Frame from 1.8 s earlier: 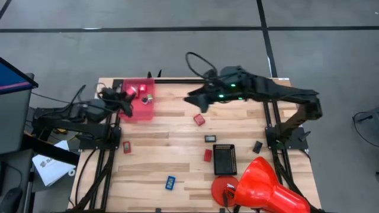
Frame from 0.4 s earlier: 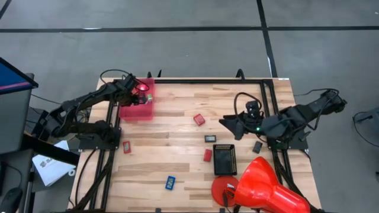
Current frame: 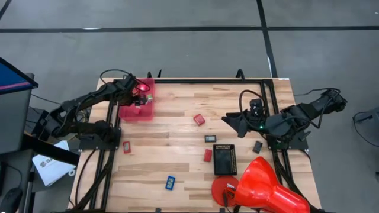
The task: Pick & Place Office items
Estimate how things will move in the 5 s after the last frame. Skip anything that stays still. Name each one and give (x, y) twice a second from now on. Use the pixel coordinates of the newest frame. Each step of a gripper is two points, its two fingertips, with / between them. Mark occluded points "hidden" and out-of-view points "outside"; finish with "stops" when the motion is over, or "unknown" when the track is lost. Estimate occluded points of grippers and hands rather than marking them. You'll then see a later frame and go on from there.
red rectangular stamp: (200, 120) (200, 120) (200, 120) (200, 120) (200, 120) (200, 120) (200, 120) (202, 116) (198, 114) (195, 114) (194, 113)
robot's left gripper: (131, 103)/(138, 103) (151, 97)/(155, 99) (148, 82)/(146, 89) (148, 82)/(145, 91) (147, 80)/(145, 89) (147, 79)/(145, 87) stops
robot's right gripper: (222, 118)/(226, 115) (221, 125)/(225, 122) (197, 116)/(203, 115) (190, 127)/(199, 124) (193, 122)/(203, 119) (192, 120)/(202, 117) (192, 121)/(201, 118) (197, 119)/(206, 116) (192, 117)/(202, 115) (187, 115)/(196, 114) (189, 115)/(199, 114)

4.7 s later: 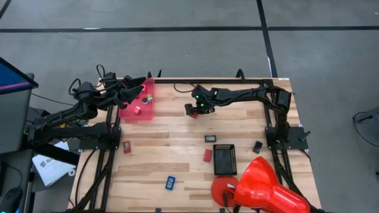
red rectangular stamp: (194, 114) (194, 113) (194, 113) (194, 113) (194, 112) (192, 112) (193, 113) (194, 113) (198, 116) (207, 121) (208, 121)
robot's right gripper: (187, 114)/(196, 113) (189, 114)/(199, 113) (188, 113)/(198, 113) (187, 115)/(196, 114) (192, 110)/(202, 111) (198, 116)/(208, 117) (189, 111)/(198, 112) (183, 113)/(192, 114) (191, 116)/(200, 115) (199, 122)/(208, 119) (202, 118)/(212, 116)

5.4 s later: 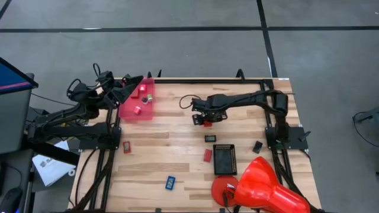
red rectangular stamp: (208, 121) (208, 121) (206, 122) (206, 121) (201, 120) (190, 113) (185, 96) (184, 73) (179, 74) stops
robot's left gripper: (143, 77)/(136, 85) (143, 78)/(136, 86) (143, 78)/(135, 86) (143, 78)/(135, 85) (143, 79)/(135, 85) (147, 84)/(139, 91) (159, 101)/(159, 107) (164, 87)/(174, 98) (164, 79)/(175, 90) (171, 76)/(181, 85) (171, 73)/(181, 83)
robot's right gripper: (202, 124)/(212, 122) (203, 127)/(213, 124) (206, 125)/(214, 120) (205, 124)/(211, 118) (197, 125)/(203, 120) (189, 125)/(194, 121) (185, 92)/(188, 92) (183, 72)/(184, 74) (179, 74)/(179, 75) stops

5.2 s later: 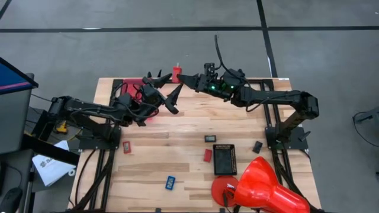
red rectangular stamp: (176, 75) (174, 73) (174, 72) (174, 73) (174, 73) (174, 72) (172, 70) (153, 65) hidden (138, 95) hidden
robot's left gripper: (172, 74)/(182, 84) (173, 72)/(181, 79) (174, 74)/(180, 78) (171, 71)/(181, 79) (171, 70)/(179, 77) (172, 71)/(178, 76) (172, 71)/(176, 75) (151, 60)/(157, 62) (134, 80)/(138, 81) (142, 87)/(146, 87) (132, 99)/(136, 99)
robot's right gripper: (177, 75)/(177, 76) (174, 74)/(174, 74) (174, 74)/(174, 75) (174, 74)/(174, 75) (174, 74)/(174, 76) (174, 75)/(173, 77) (174, 75)/(173, 77) (173, 84)/(171, 86) (192, 93)/(193, 93) (209, 98)/(211, 98) (213, 101)/(215, 100)

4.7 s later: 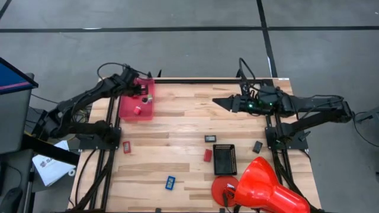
robot's left gripper: (136, 90)/(140, 90) (134, 98)/(139, 97) (145, 88)/(151, 89) (168, 109)/(170, 117) (177, 114)/(180, 124) (166, 104)/(170, 114) (160, 102)/(164, 112) stops
robot's right gripper: (212, 100)/(214, 100) (213, 100)/(216, 100) (219, 106)/(224, 105) (225, 112)/(229, 110) (223, 136)/(228, 128) (212, 141)/(215, 130) (211, 144)/(211, 134) (207, 143)/(207, 133) (205, 143)/(205, 133) (207, 144)/(207, 134) (203, 134)/(204, 130)

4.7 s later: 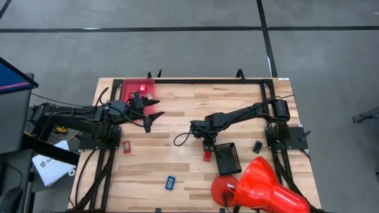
robot's left gripper: (160, 101)/(164, 111) (160, 101)/(164, 111) (160, 101)/(164, 111) (159, 100)/(163, 109) (149, 99)/(153, 107) (147, 101)/(151, 109) (135, 126)/(143, 128) (129, 140)/(136, 140) (128, 146)/(134, 144) (124, 148)/(130, 146) (123, 149)/(129, 148)
robot's right gripper: (206, 141)/(207, 133) (195, 121)/(197, 117) (212, 137)/(213, 132) (222, 156)/(223, 151) (219, 159)/(220, 152) (203, 160)/(204, 153) (193, 141)/(195, 135) (199, 128)/(201, 122) (207, 127)/(208, 119) (217, 122)/(217, 114) (219, 123)/(220, 116)

